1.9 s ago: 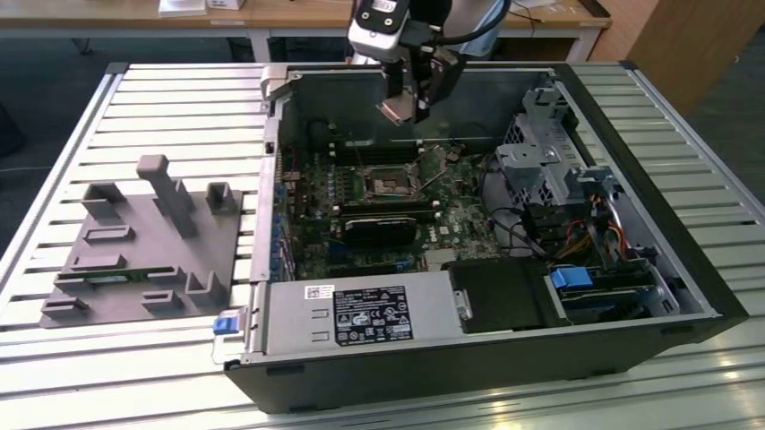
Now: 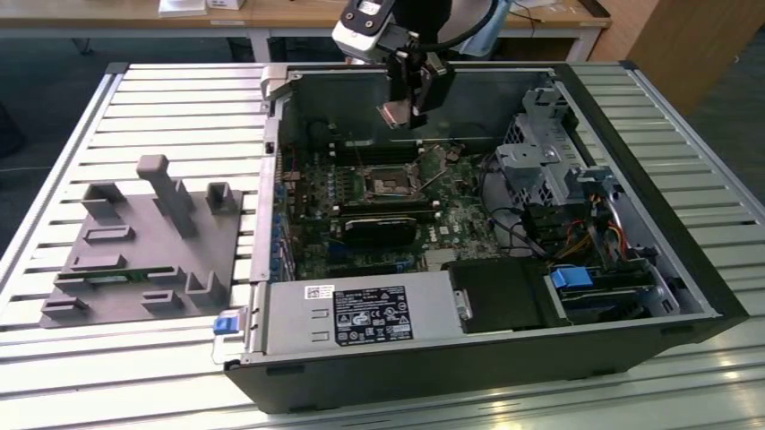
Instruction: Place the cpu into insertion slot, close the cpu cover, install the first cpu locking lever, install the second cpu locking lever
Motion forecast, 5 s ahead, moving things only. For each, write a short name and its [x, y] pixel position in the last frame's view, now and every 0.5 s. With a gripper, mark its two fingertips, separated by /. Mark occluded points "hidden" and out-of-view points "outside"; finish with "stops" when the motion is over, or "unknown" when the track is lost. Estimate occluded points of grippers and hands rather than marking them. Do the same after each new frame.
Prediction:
silver CPU chip: [402, 111] [402, 113] [402, 115] [402, 118] [401, 122] [401, 127] [400, 132] [399, 136] [398, 139] stops
gripper: [414, 137]/[398, 114] [413, 139]/[400, 116] [412, 141]/[401, 117] [411, 144]/[402, 120] [410, 147]/[402, 123] [409, 152]/[402, 128] [408, 157]/[401, 133] [408, 161]/[400, 137] stops

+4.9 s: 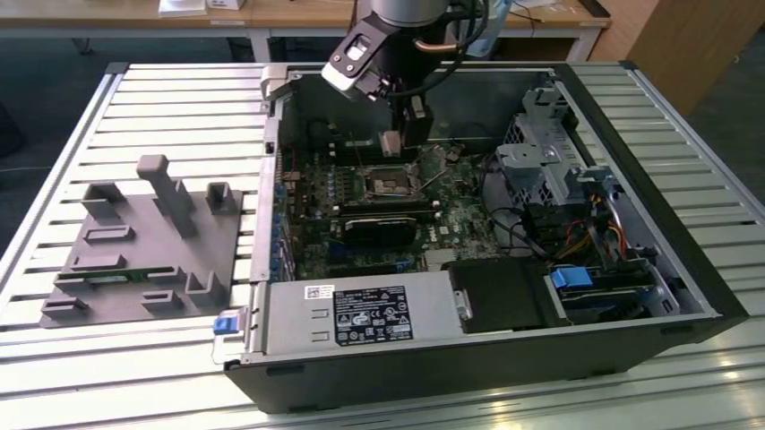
silver CPU chip: [398, 143] [397, 146] [397, 149] [397, 152] [396, 154] [395, 157] [395, 160] [394, 163] [393, 167] stops
gripper: [407, 165]/[400, 142] [406, 169]/[399, 146] [406, 171]/[399, 148] [405, 174]/[398, 151] [404, 177]/[398, 154] [403, 181]/[397, 158] [402, 183]/[396, 160] [401, 185]/[396, 162] [401, 188]/[395, 166] stops

